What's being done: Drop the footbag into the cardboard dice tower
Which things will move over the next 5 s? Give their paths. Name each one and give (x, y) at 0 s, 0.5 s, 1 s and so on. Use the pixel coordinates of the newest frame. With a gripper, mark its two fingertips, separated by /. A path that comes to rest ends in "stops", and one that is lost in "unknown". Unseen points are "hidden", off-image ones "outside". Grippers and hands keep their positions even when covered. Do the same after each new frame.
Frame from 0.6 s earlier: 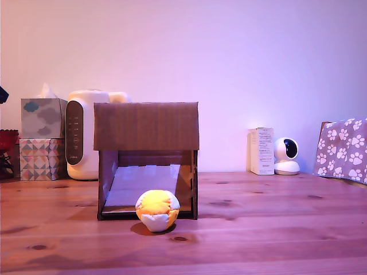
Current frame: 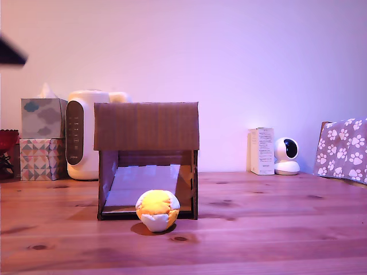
yellow and white footbag: (158, 210) (158, 210) (158, 210) (158, 210) (158, 210) (158, 210) (163, 198) (161, 146) (146, 71) (143, 42) (151, 63)
gripper: (20, 64)/(20, 64) (108, 85)/(109, 85) (140, 157)/(142, 157) (126, 162)/(162, 150) (129, 191)/(167, 190) (149, 208)/(186, 212) (164, 210)/(171, 211) (170, 152)/(175, 151) (149, 56)/(154, 53) (141, 32)/(146, 30) (153, 73)/(157, 72)

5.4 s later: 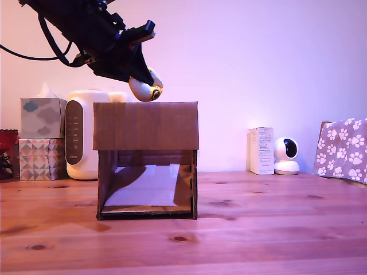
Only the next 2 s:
yellow and white footbag: (146, 84) (146, 209) stops
gripper: (149, 84)/(154, 83) (140, 77)/(169, 66) (132, 56)/(135, 54) (131, 74)/(131, 74) (66, 78)/(66, 77)

